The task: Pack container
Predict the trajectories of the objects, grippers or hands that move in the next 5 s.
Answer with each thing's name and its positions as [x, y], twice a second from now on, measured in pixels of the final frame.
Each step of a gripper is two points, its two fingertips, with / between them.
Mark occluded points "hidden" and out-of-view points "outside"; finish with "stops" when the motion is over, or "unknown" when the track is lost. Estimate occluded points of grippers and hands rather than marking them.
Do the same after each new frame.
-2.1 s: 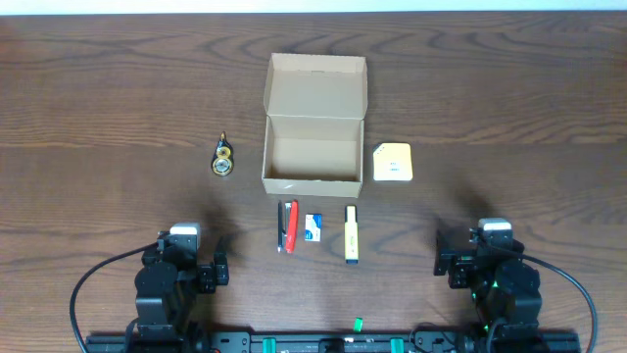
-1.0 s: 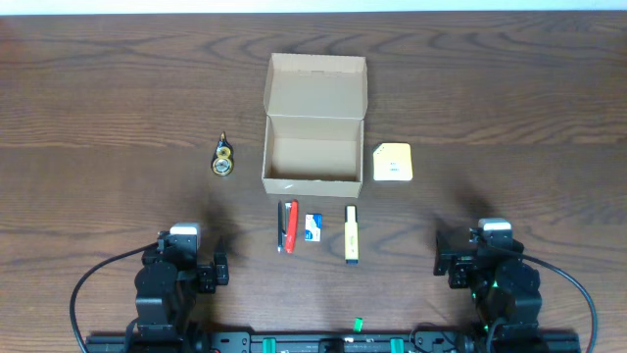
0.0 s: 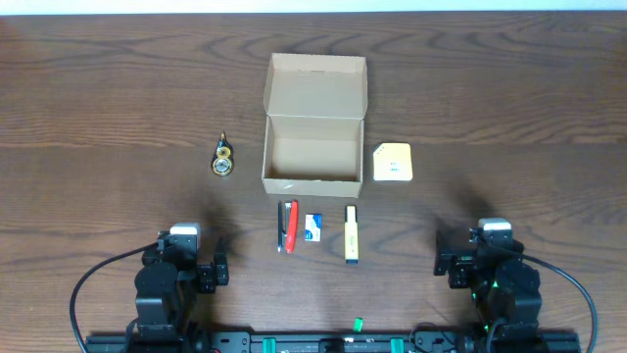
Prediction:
yellow sticky note pad: [393, 162] [393, 162] [393, 162] [393, 162] [393, 162] [393, 162] [393, 162] [395, 165] [384, 163] [359, 147] [343, 145]
robot's right gripper: [439, 233]/[490, 231] [449, 213]/[503, 214] [440, 140]/[494, 144] [407, 116]/[455, 122] [390, 129]/[436, 132] [373, 153]/[417, 150] [372, 156]/[415, 154] [379, 159]/[409, 158] [387, 163]/[418, 162] [353, 129]/[388, 124] [321, 136]/[353, 130]

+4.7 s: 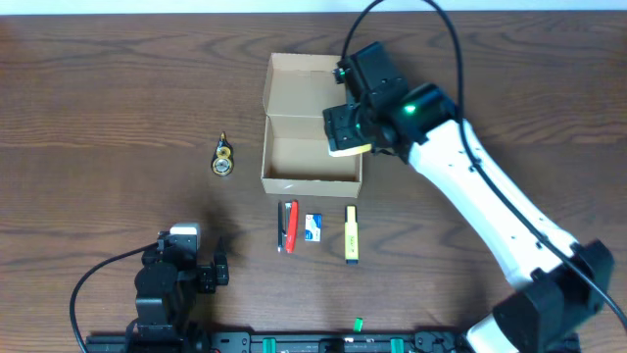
yellow sticky note pad: [349, 140] [340, 148] [335, 150] [329, 152] [321, 157] stops
robot's right gripper: [327, 128]/[361, 121] [320, 140]/[351, 135] [319, 142]/[350, 137] [312, 141]/[353, 135] [303, 133]/[344, 128] [347, 137]/[404, 130] [366, 211]/[420, 208] [343, 248]/[391, 254] [340, 245]/[384, 257] [346, 244]/[372, 252] [362, 255]/[370, 257]

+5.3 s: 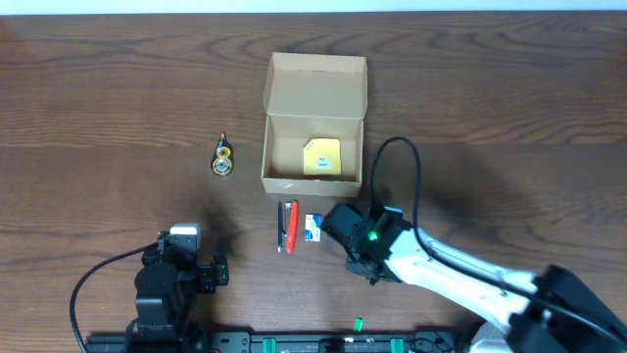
yellow highlighter: hidden [362, 206] [351, 140] hidden hidden hidden hidden [348, 160] stops
robot's right gripper: [370, 263]/[379, 265] [351, 218]/[360, 219] [343, 153]/[352, 153] [337, 159]/[346, 158] [329, 163]/[348, 162] [316, 145]/[340, 142] [317, 197]/[367, 187] [297, 249]/[348, 247] [294, 229]/[342, 243] [302, 220]/[344, 237] [304, 223]/[344, 240]

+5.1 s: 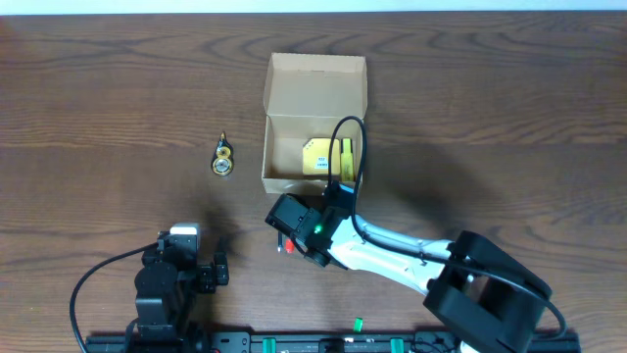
robot's right gripper: [305, 223]/[343, 240] [314, 229]/[331, 237] [316, 233]/[326, 237] [317, 242]/[327, 245] [310, 222]/[321, 224] [337, 130]/[348, 132] [331, 149]/[341, 149] [326, 156]/[346, 155] [301, 134]/[342, 129] [329, 144]/[385, 131] [418, 201]/[481, 199]

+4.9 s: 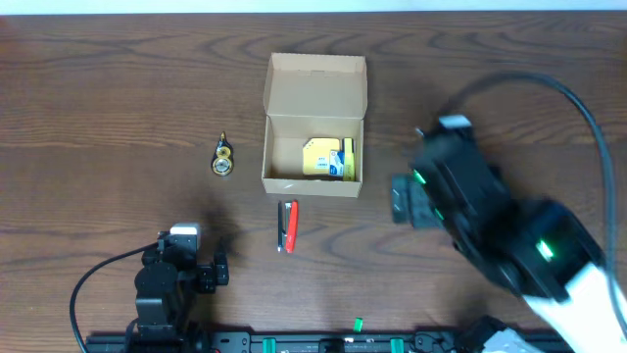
robot's left gripper: [170, 237]/[218, 241] [170, 237]/[218, 241] [170, 237]/[218, 241] [170, 237]/[218, 241] [170, 237]/[218, 241] [170, 237]/[218, 241] [170, 237]/[218, 241] [168, 239]/[216, 242] [149, 214]/[203, 213] [158, 154]/[209, 155] [171, 138]/[219, 140]
robot's right gripper: [403, 188]/[466, 182] [435, 209]/[498, 212] [449, 225]/[506, 227] [452, 234]/[505, 237] [448, 235]/[499, 240] [435, 238]/[484, 236] stops

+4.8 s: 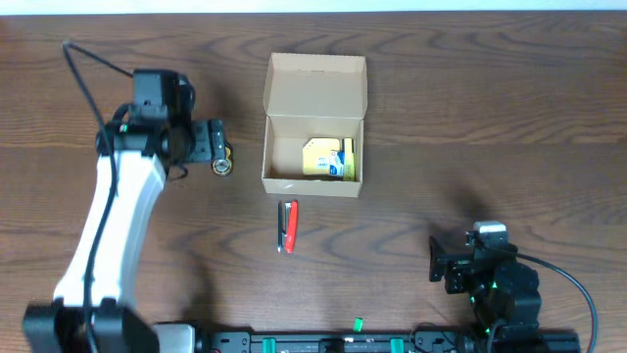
correction tape dispenser: [222, 157] [222, 157] [222, 157] [219, 153] [213, 146] hidden hidden hidden [285, 161] stops
robot's left gripper: [167, 142]/[215, 144] [179, 135]/[224, 137] [190, 154]/[232, 155] [200, 162]/[228, 162] [205, 161]/[222, 160] [186, 113]/[205, 112] [269, 111]/[288, 117] [280, 146]/[301, 152] [277, 146]/[308, 153] [254, 127]/[289, 129] [218, 172]/[265, 171]

